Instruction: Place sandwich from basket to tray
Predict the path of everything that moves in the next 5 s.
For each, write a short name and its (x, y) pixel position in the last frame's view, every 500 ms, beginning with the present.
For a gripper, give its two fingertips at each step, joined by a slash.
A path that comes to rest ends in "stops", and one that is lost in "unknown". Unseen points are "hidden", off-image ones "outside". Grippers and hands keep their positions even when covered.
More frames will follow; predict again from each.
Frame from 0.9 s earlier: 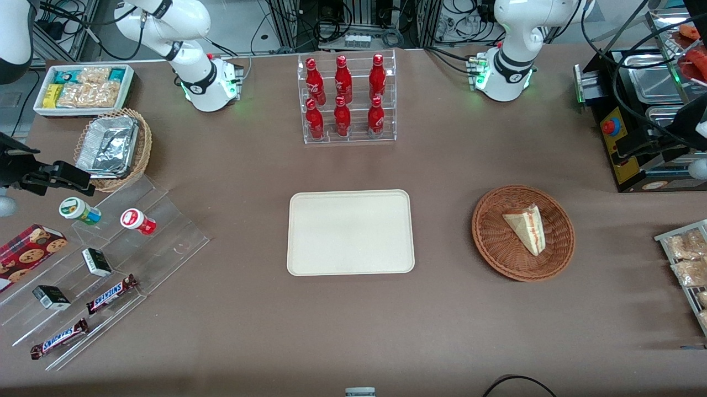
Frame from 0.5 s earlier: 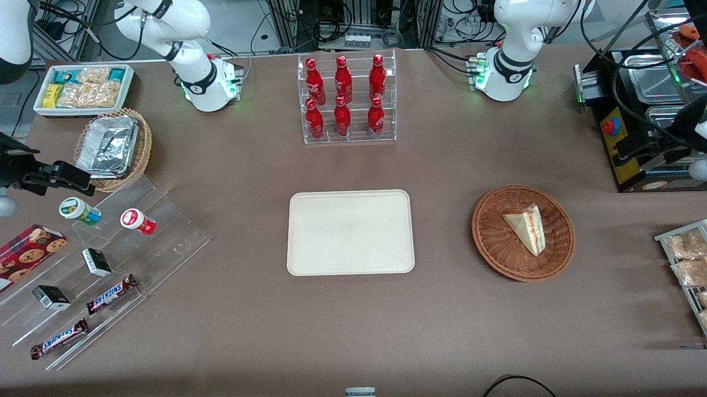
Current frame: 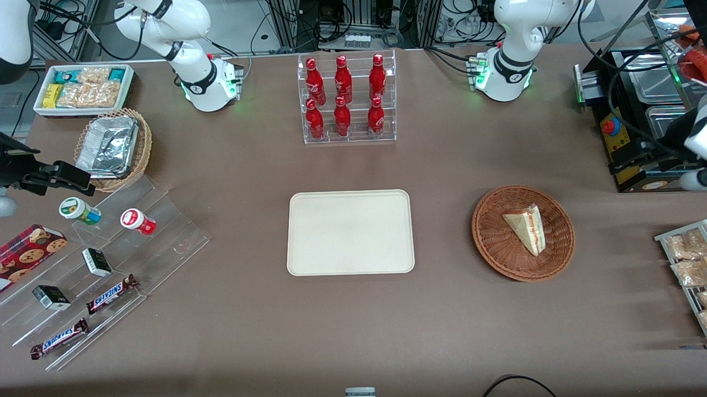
triangular sandwich: (527, 228) (527, 228) (527, 228) (527, 228) (527, 228) (527, 228) (527, 228) (527, 233) (513, 230) (463, 234) (413, 238)
gripper: (612, 170)/(657, 167) (588, 191)/(627, 186) (569, 201)/(601, 190) (551, 205)/(579, 193) (533, 211)/(561, 199) (524, 224)/(549, 212) (520, 225)/(539, 214) (523, 225)/(531, 220) (510, 217)/(515, 215) (448, 212)/(453, 212) (407, 223)/(412, 223)

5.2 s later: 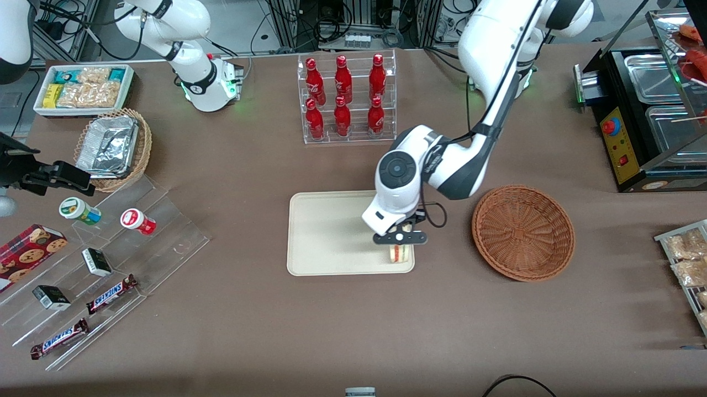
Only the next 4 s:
triangular sandwich: (398, 239) (387, 239) (379, 239) stops
gripper: (398, 225)/(404, 225) (379, 226)/(384, 226) (377, 228)/(385, 228) (366, 229)/(393, 229) (369, 242)/(400, 242) (404, 256)/(438, 251) (456, 259)/(493, 252) (528, 224)/(570, 218) (569, 167)/(616, 161)

